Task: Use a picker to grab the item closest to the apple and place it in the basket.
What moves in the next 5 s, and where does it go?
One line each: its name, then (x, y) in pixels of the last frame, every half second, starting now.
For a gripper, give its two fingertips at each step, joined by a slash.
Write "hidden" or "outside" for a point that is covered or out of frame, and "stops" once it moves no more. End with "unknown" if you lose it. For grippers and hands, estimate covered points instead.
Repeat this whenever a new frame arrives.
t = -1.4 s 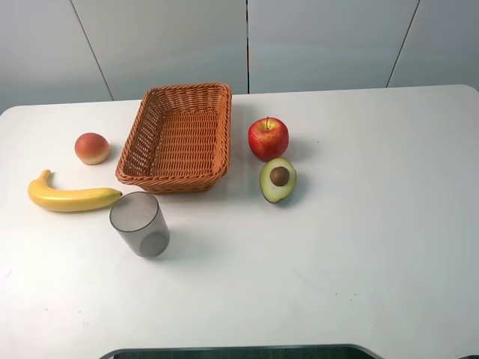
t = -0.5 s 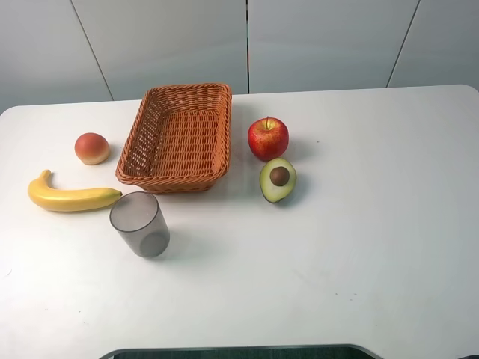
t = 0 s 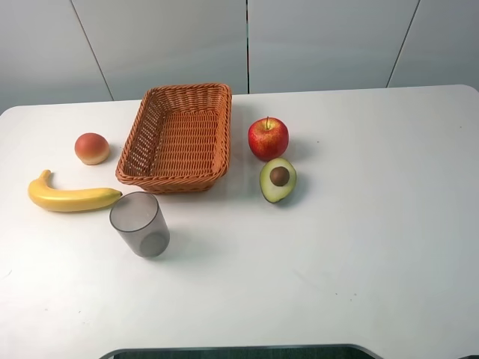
black robot gripper: outside outside outside (286, 170)/(350, 167) (260, 172)/(318, 171) (257, 166)/(312, 168) (257, 173)/(310, 174) (256, 178)/(307, 179) (254, 179)/(304, 182) (257, 181)/(303, 184) (264, 183)/(303, 185)

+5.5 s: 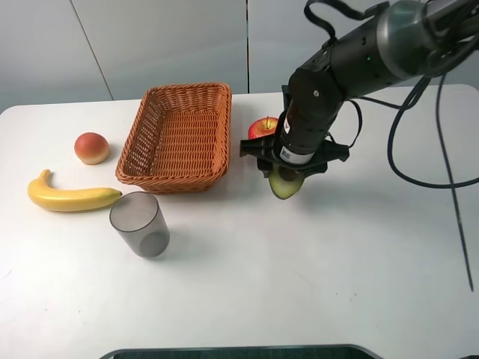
avocado half with brown pit: (287, 177) (288, 169) (223, 118) (175, 109) (176, 121) (177, 131) (177, 141) (175, 149) (171, 151) (168, 151) (167, 151)
black robot gripper: (266, 177)/(304, 177) (261, 178)/(303, 162) (198, 123)/(239, 108) (155, 111)/(189, 100) (157, 126)/(189, 113) (160, 137)/(191, 123) (157, 145)/(203, 115) (154, 128)/(203, 97) (197, 119)/(247, 95) (272, 123)/(328, 108) outside

